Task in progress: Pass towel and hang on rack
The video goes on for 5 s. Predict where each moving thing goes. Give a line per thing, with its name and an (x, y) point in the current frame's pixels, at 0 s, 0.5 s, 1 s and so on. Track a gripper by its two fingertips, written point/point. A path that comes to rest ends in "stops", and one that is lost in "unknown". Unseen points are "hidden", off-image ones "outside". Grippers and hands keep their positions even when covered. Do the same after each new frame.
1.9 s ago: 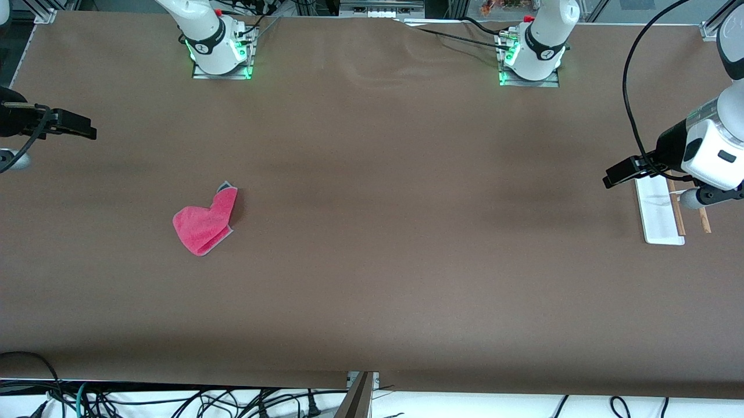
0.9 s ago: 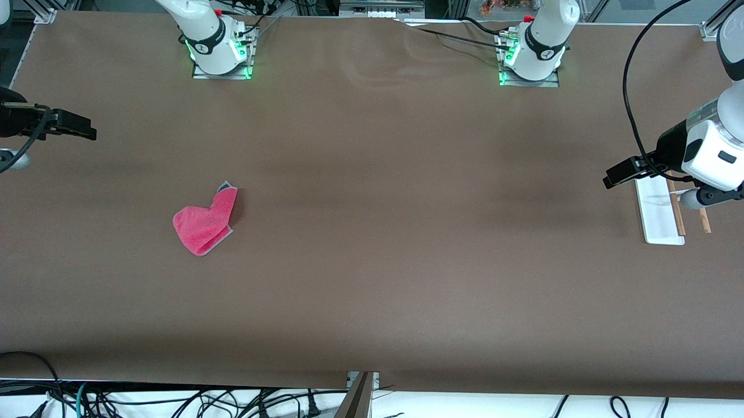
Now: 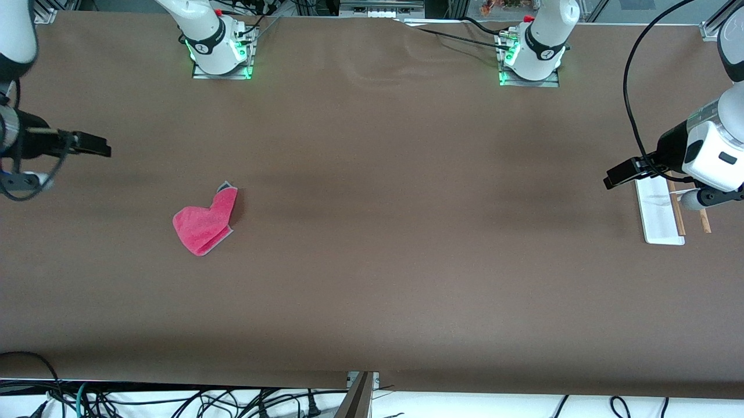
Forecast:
pink towel: (207, 222) (207, 222) (207, 222) (207, 222) (206, 222) (224, 222) (258, 220) (292, 218) (337, 208) (370, 199) (390, 198)
robot's left gripper: (607, 184)/(646, 173) (607, 184)/(646, 173) (607, 184)/(646, 173) (607, 184)/(646, 173) (607, 184)/(646, 173) (607, 184)/(646, 173) (607, 184)/(646, 173) (602, 186)/(642, 176) (581, 181)/(620, 172) (567, 157)/(610, 155) (564, 138)/(593, 157)
robot's right gripper: (64, 153)/(108, 153) (126, 192)/(163, 189) (165, 211)/(198, 207) (187, 210)/(217, 207) (200, 214)/(212, 212) (204, 218)/(205, 218) (231, 216)/(232, 216) (285, 203)/(286, 203) (337, 188)/(338, 188) (376, 172)/(377, 172) (387, 175)/(388, 175)

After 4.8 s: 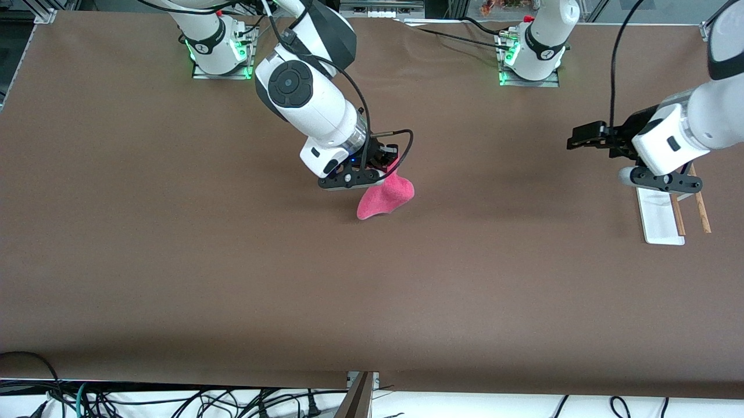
pink towel: (386, 194) (393, 197) (399, 193) (403, 190) (403, 188) (401, 190) (406, 195) (437, 215) (482, 221) (566, 214) (636, 208)
robot's left gripper: (570, 144)/(608, 152) (541, 147)/(561, 173) (470, 161)/(484, 192) (428, 166)/(444, 198) (417, 171)/(433, 202) (418, 182)/(423, 192) (422, 189)/(422, 189) (429, 191)/(430, 192) (502, 199)/(502, 200) (591, 195)/(591, 196) (670, 184)/(671, 185)
robot's right gripper: (383, 171)/(384, 170) (389, 176)/(390, 176) (398, 170)/(399, 170) (403, 165)/(404, 165) (403, 165)/(404, 165) (403, 165)/(404, 165) (402, 164)/(409, 163) (381, 161)/(416, 157) (328, 180)/(367, 176) (229, 207)/(269, 200) (118, 190)/(165, 188)

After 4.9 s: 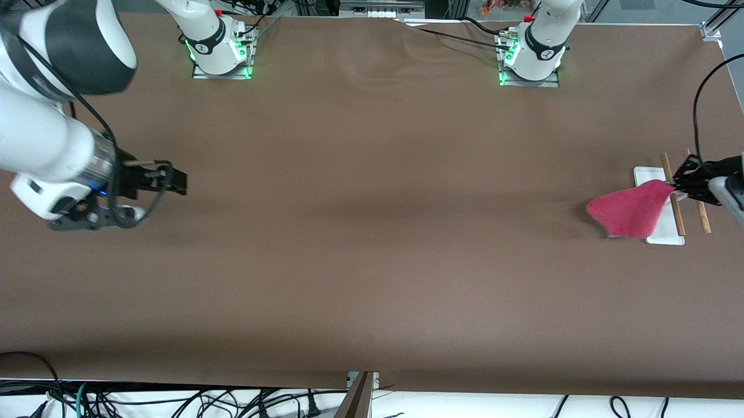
pink towel: (631, 209) (661, 204) (684, 212) (693, 203) (688, 201) (681, 200) (681, 197) (679, 196) stops
robot's left gripper: (661, 187)/(661, 188) (697, 183)/(698, 184) (724, 192)/(725, 192) outside (733, 176)/(733, 177) (724, 175)/(724, 176) (728, 179)/(729, 179) (738, 172)/outside outside outside (696, 164)/(740, 179)
robot's right gripper: (137, 195)/(182, 191) (42, 161)/(90, 168) (26, 150)/(76, 148) (28, 144)/(77, 143) stops

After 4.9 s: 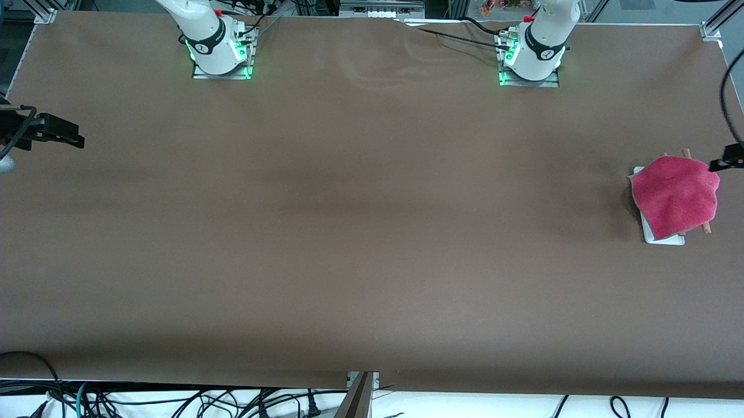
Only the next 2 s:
robot's left gripper: (710, 167)/outside (636, 162)/(679, 166) (601, 161)/(644, 163) (601, 164)/(644, 166) (608, 162)/(652, 162)

